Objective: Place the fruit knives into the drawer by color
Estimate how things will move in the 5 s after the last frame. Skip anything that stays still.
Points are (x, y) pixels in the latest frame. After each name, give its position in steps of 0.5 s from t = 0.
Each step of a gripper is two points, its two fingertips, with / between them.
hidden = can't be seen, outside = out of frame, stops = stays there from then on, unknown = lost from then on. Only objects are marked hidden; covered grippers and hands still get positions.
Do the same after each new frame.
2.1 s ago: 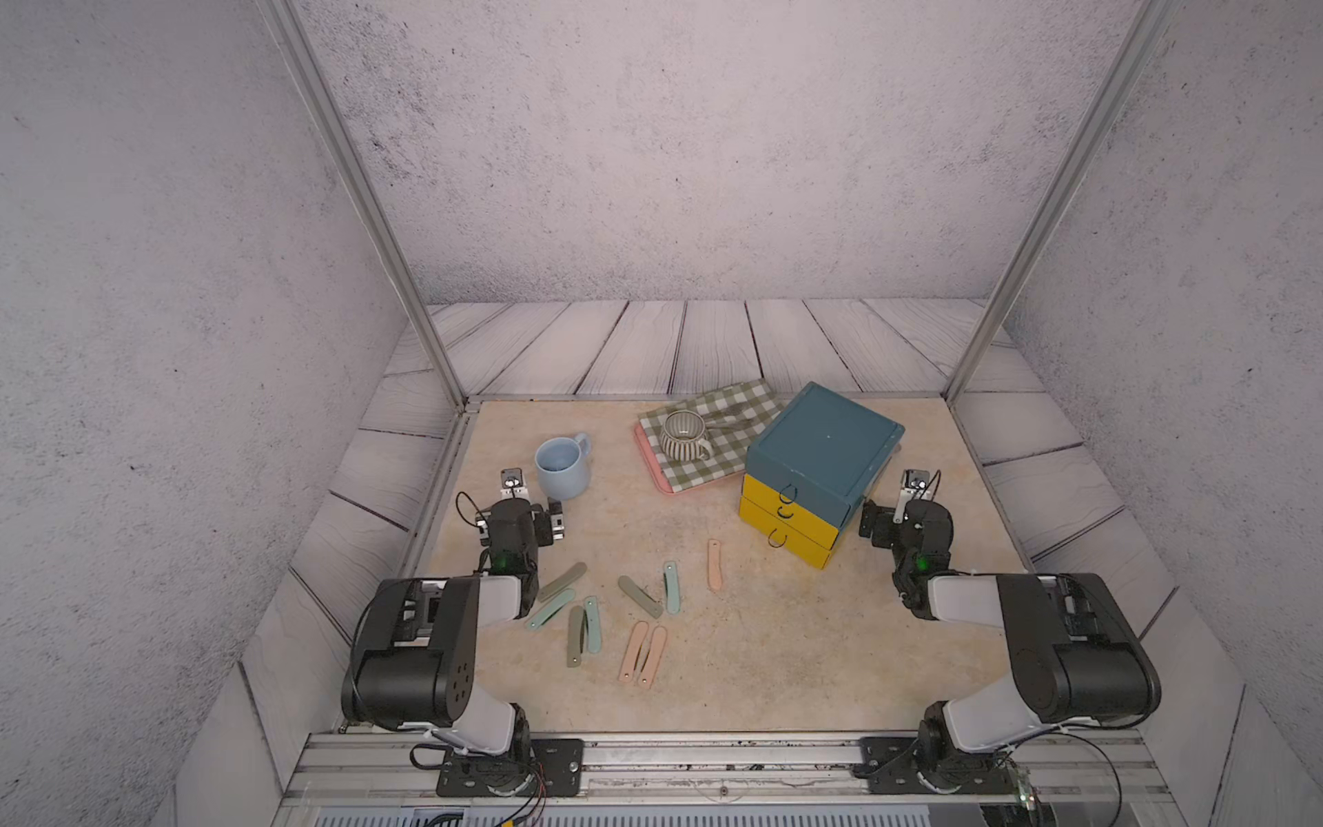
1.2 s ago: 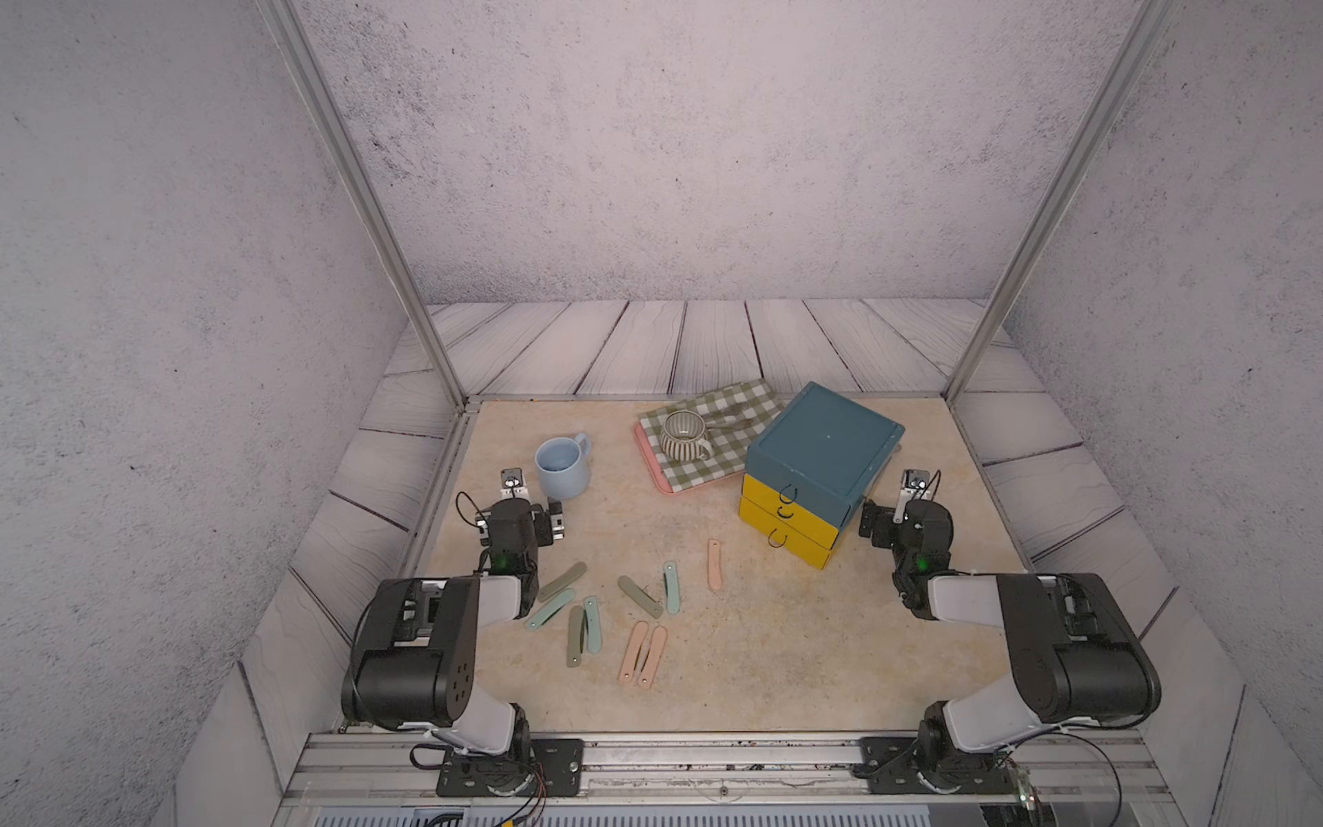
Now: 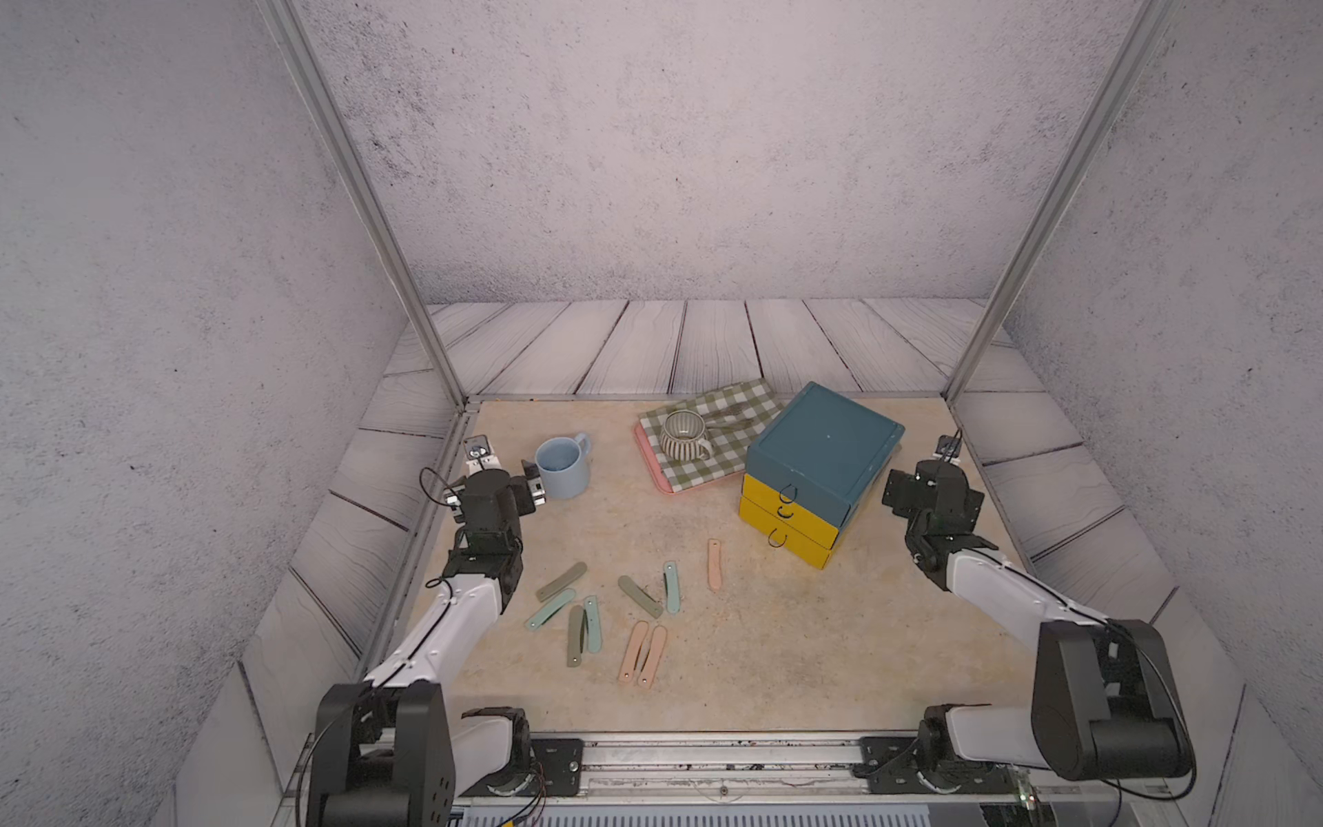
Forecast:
robot's left gripper: (465, 481)/(521, 465) (496, 465)/(537, 436) (564, 476)/(579, 448) (620, 471)/(652, 452) (676, 497)/(717, 481) (724, 494)/(745, 484) (754, 497)/(774, 488) (765, 501)/(785, 492) (776, 503)/(793, 495) (790, 499)/(792, 498) (770, 507)/(772, 506)
robot's right gripper: (908, 470)/(963, 488) (979, 487)/(1040, 528) (957, 458)/(1022, 490) (918, 429)/(980, 452) (886, 430)/(927, 442) (858, 423)/(858, 424) (843, 432)/(844, 432) (834, 444)/(834, 444) stops

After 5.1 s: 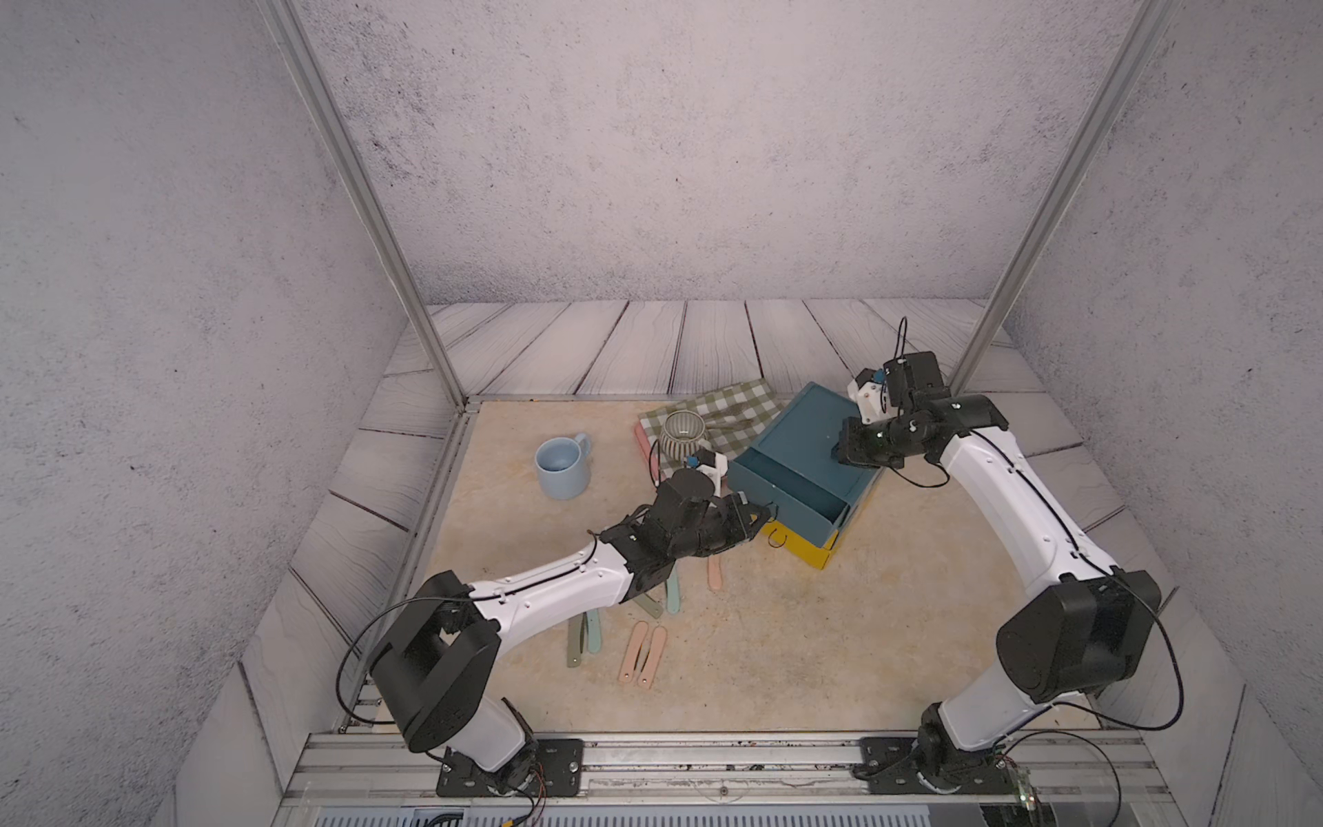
robot's left gripper: (766, 512)/(767, 511) (753, 525)/(754, 524) (739, 530)/(759, 521) (708, 527)/(736, 518) (628, 548)/(661, 538) (617, 607)/(654, 605) (623, 614)/(659, 614) (624, 595)/(656, 589) stops

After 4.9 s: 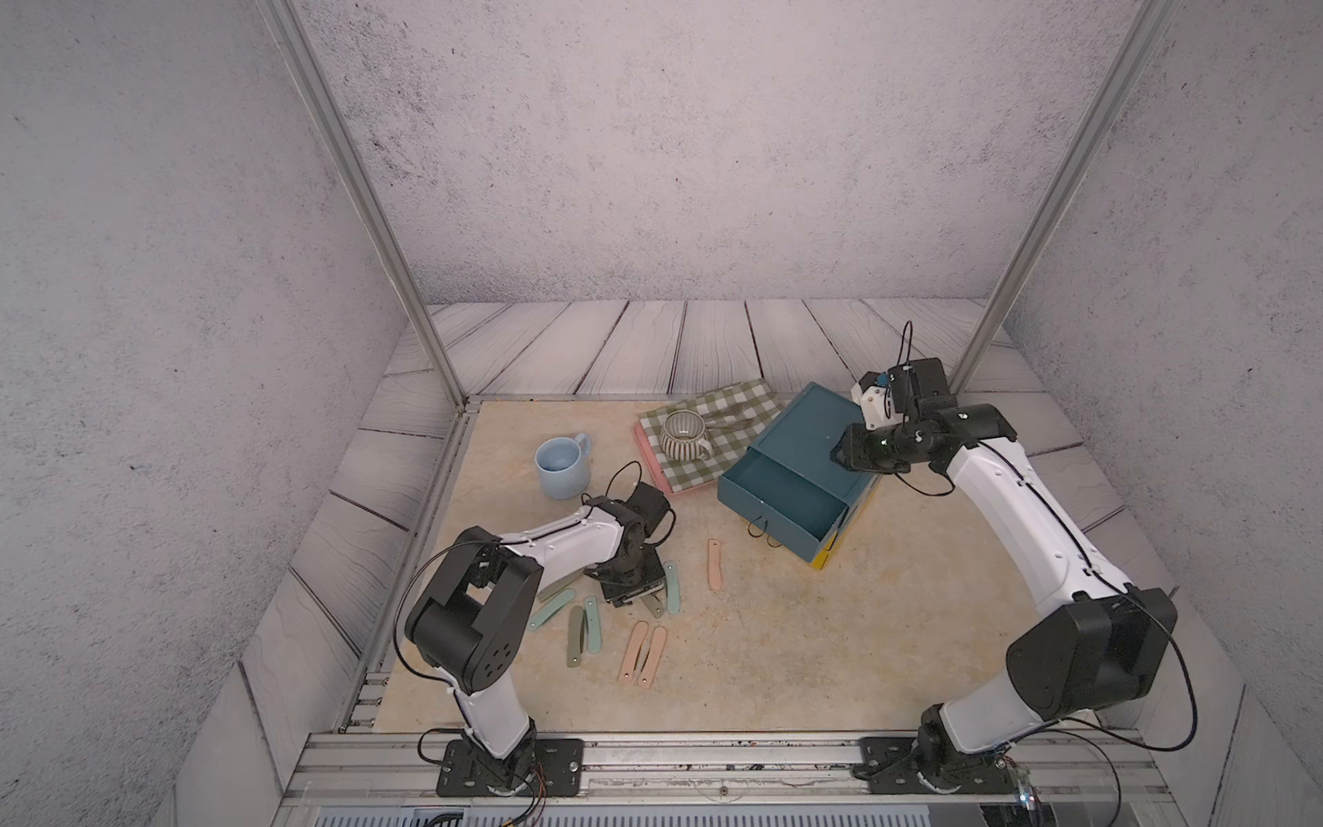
olive green fruit knife: (645, 595) (645, 598) (643, 598) (643, 598) (641, 598) (641, 595) (644, 583) (656, 560) (699, 527) (741, 495) (764, 482)
robot's left gripper: (631, 602)/(652, 593) (633, 602)/(652, 595) (633, 601)/(652, 595) (633, 601)/(652, 595) (636, 600)/(648, 596) (636, 598)/(648, 595) (639, 587)/(651, 583) (645, 559)/(657, 554) (679, 510)/(691, 503) (738, 487)/(750, 480) (762, 474)/(773, 466)

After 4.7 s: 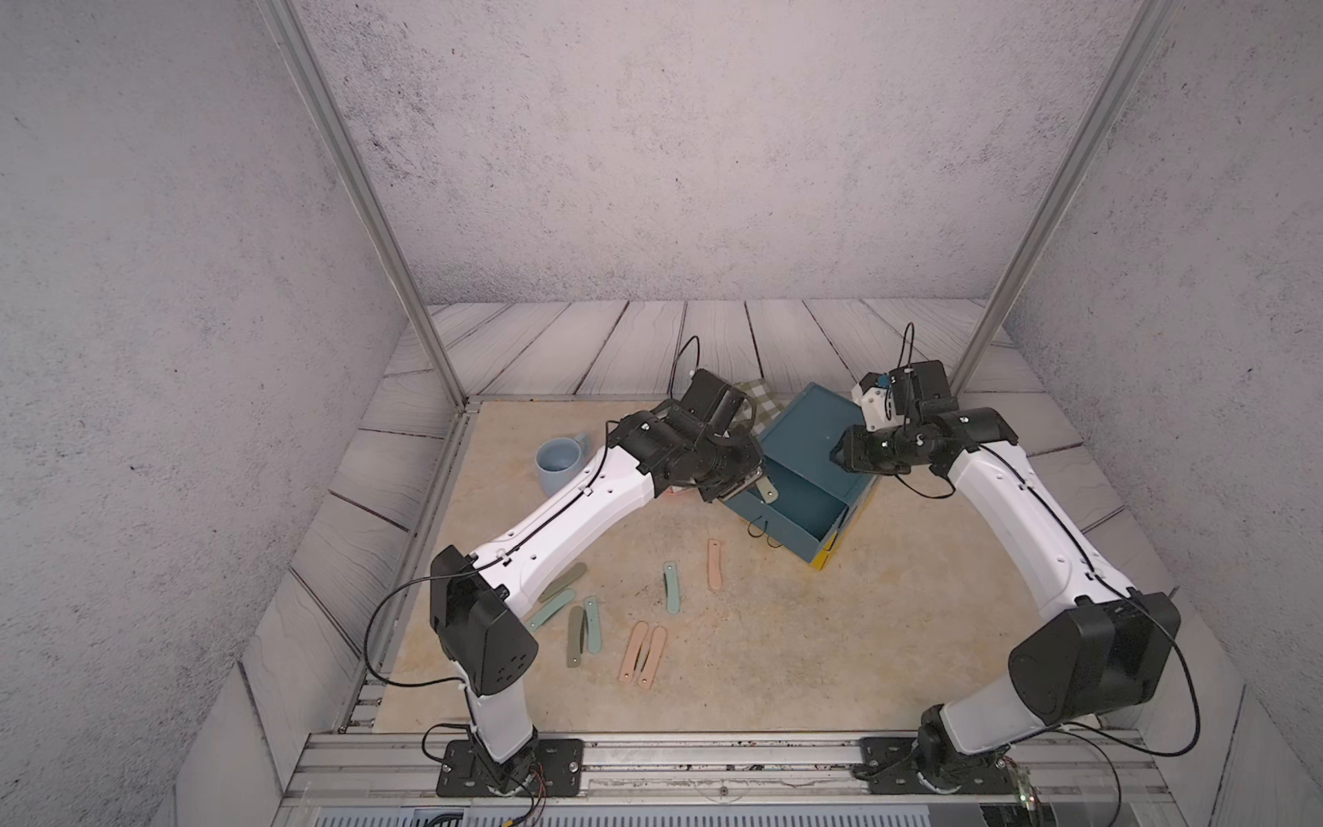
robot's left gripper: (756, 478)/(767, 470) (763, 477)/(774, 468) (767, 481)/(777, 472) (767, 481)/(778, 472) (766, 484)/(777, 475) (766, 487)/(776, 478) (766, 487)/(777, 477) (765, 488)/(779, 476) (762, 448)/(780, 437) (617, 511)/(644, 507) (561, 559)/(585, 561)

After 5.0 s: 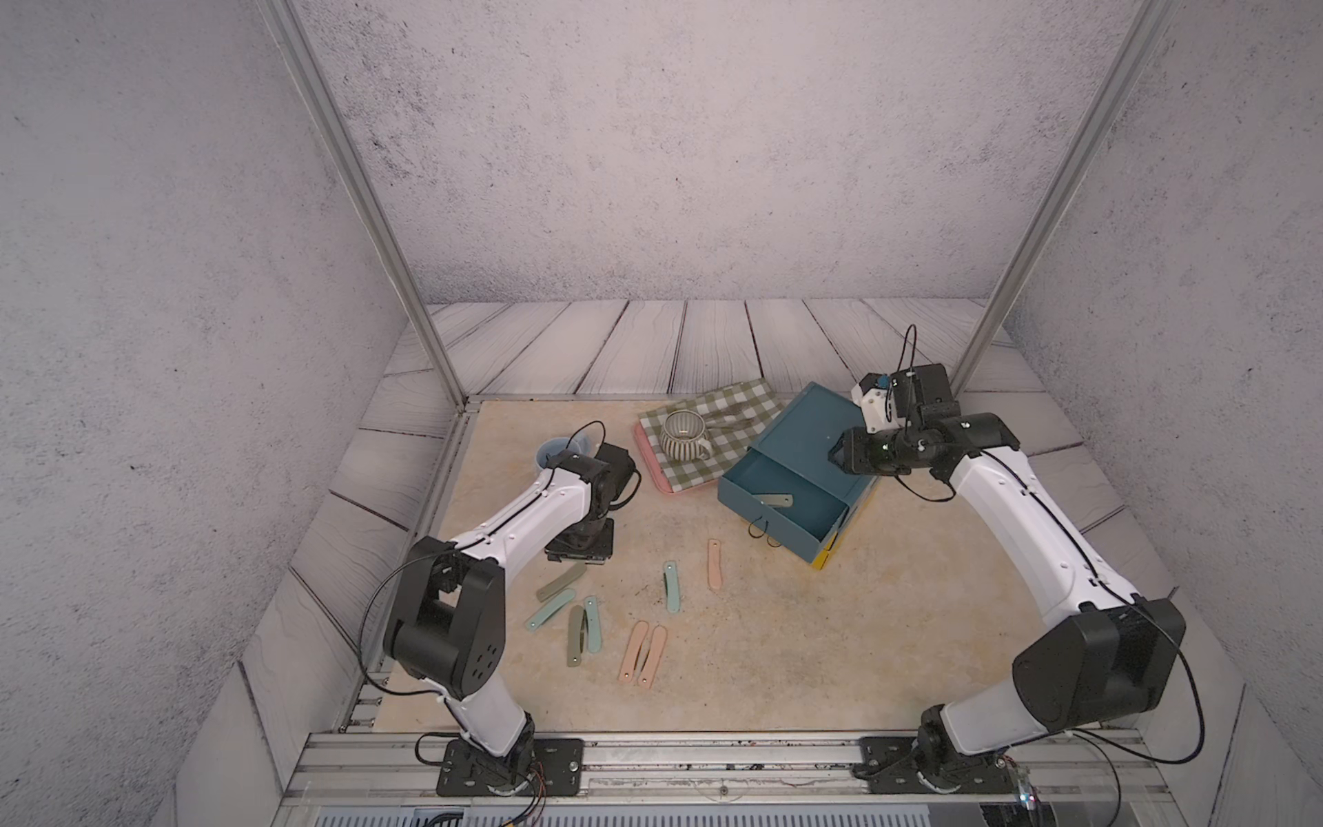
olive green fruit knife: (562, 581) (562, 581) (562, 582) (559, 581) (558, 579) (558, 579) (562, 572) (565, 569) (567, 568) (578, 566) (601, 564)
robot's left gripper: (561, 559)/(585, 561) (556, 564)/(580, 564) (559, 582)/(583, 581) (553, 573)/(577, 572) (549, 574)/(573, 572) (552, 576)/(572, 573) (561, 572)/(571, 571) (562, 569)/(572, 568) (563, 568)/(573, 567) (574, 563)/(584, 561) (600, 564)/(610, 562)

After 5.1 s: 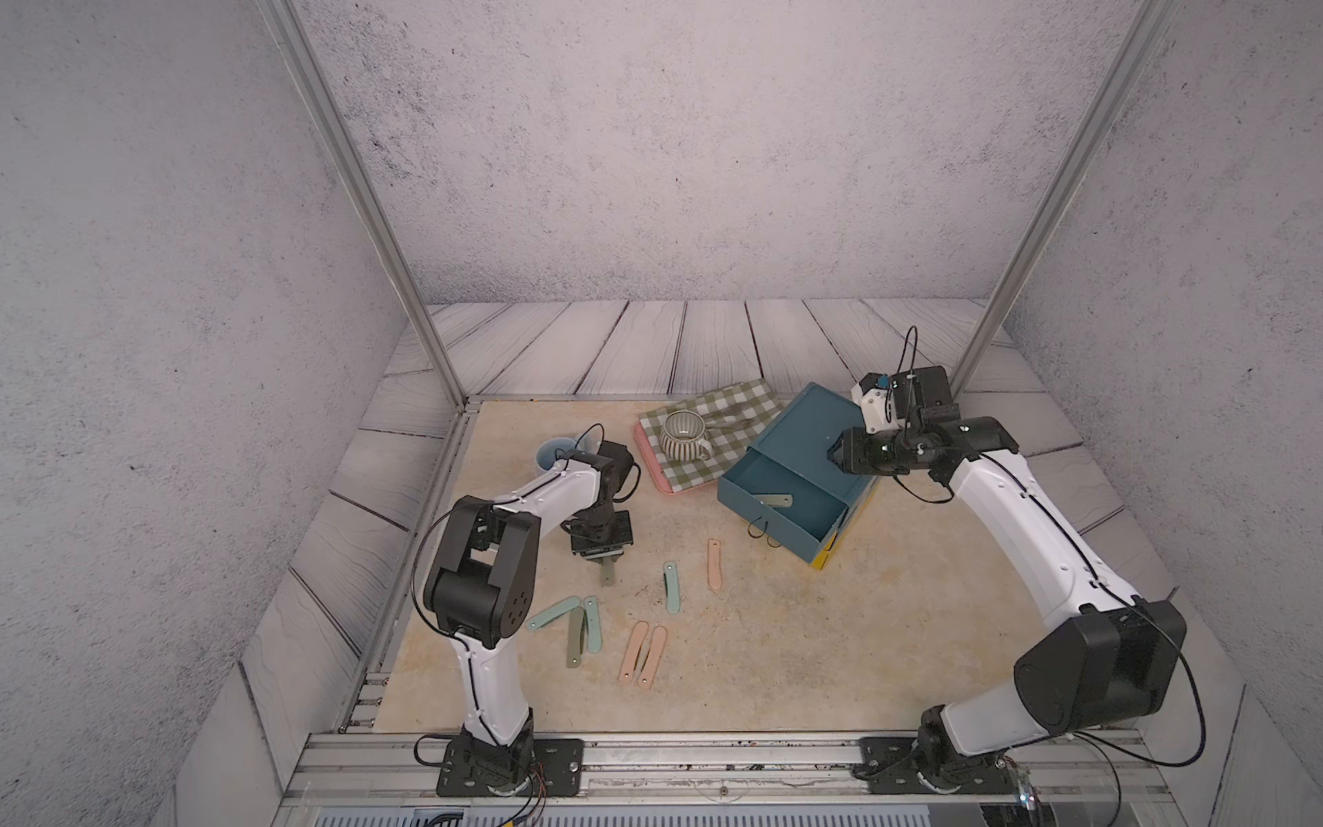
olive green fruit knife: (606, 562) (617, 559) (629, 542) (666, 507) (738, 483) (774, 471) (779, 476) (776, 483) (775, 484) (766, 493) (761, 497)
robot's left gripper: (604, 561)/(614, 560) (614, 557)/(624, 556) (625, 546)/(635, 544) (660, 501)/(671, 498) (740, 456)/(751, 451) (770, 466)/(781, 461) (772, 467)/(782, 462) (770, 478)/(780, 472) (769, 479)/(780, 473) (769, 477)/(783, 469) (711, 457)/(731, 454)

